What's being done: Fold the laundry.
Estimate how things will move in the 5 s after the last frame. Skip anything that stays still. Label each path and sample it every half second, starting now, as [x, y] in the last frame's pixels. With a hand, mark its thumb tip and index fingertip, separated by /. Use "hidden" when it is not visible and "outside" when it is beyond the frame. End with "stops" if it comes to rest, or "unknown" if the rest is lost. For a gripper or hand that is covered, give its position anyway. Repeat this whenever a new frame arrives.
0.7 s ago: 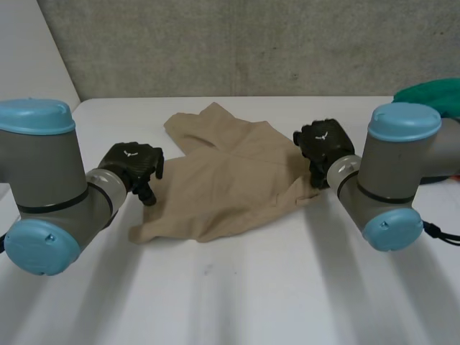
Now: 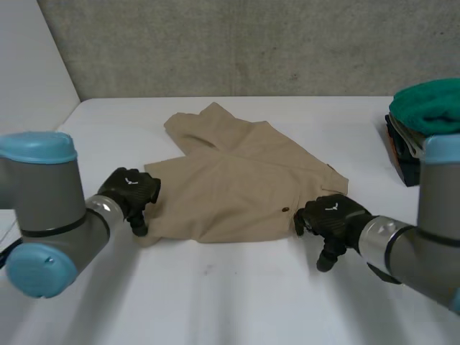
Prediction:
tan shorts: [236, 183] [232, 179] [230, 163] [230, 129] [214, 110] [237, 198] [236, 203] [234, 209] [234, 214] [239, 219] [244, 224]
left black-gloved robot hand: [141, 233]/[154, 201] [143, 222]/[157, 186] [135, 180]/[148, 149] [111, 93]/[119, 80] outside [146, 103]/[149, 90] [146, 180]/[159, 153] [146, 256]/[168, 216] [145, 319]/[175, 269] [138, 323]/[170, 280] [131, 327]/[165, 290]
right black-gloved robot hand: [323, 268]/[299, 233] [309, 234]/[288, 203] [307, 184]/[292, 159] [326, 107]/[317, 94] outside [313, 116]/[309, 98] [326, 162]/[313, 142] [338, 208]/[317, 187] [349, 247]/[322, 225] [357, 258]/[331, 238] [364, 269]/[339, 251]

